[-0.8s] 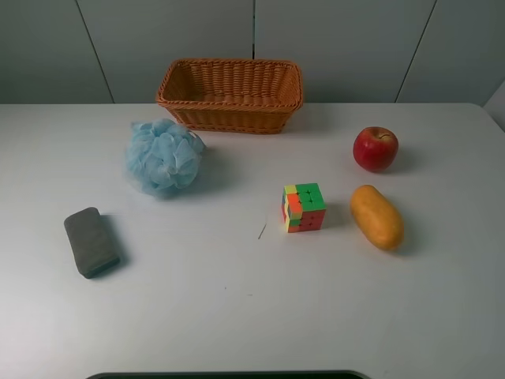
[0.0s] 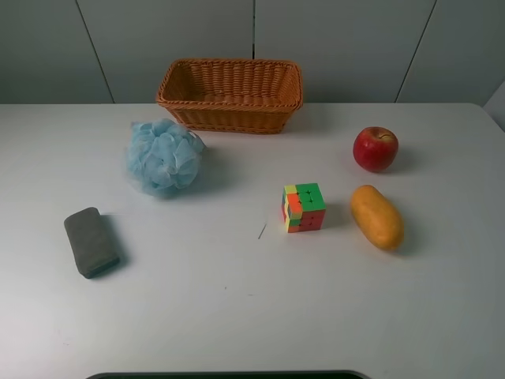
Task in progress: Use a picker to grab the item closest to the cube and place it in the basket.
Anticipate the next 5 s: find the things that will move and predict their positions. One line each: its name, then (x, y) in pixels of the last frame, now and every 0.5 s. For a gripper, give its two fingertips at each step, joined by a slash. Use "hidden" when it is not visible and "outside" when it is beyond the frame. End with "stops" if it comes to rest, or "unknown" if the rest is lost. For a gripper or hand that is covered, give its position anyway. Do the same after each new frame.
orange-yellow mango: (376, 217) (376, 217) (376, 217) (376, 217) (376, 217) (376, 217) (377, 217) (378, 217) (375, 216) (366, 38) (280, 4)
black robot gripper: outside outside outside outside (420, 106)/(476, 86) (371, 185)/(423, 165) (359, 221)/(410, 203) (353, 234)/(402, 217) (360, 233)/(398, 217) outside (238, 13)/(270, 2)

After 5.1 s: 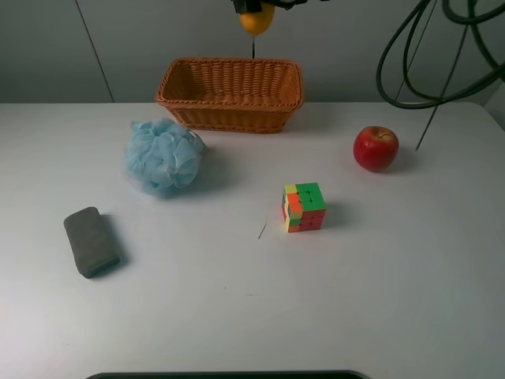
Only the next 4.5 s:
orange-yellow mango: (255, 4) (244, 65) (245, 81) (245, 96) stops
black robot gripper: (238, 13)/(270, 2) (231, 80)/(260, 69) (231, 66)/(267, 51) (232, 48)/(275, 30) outside outside outside outside outside outside

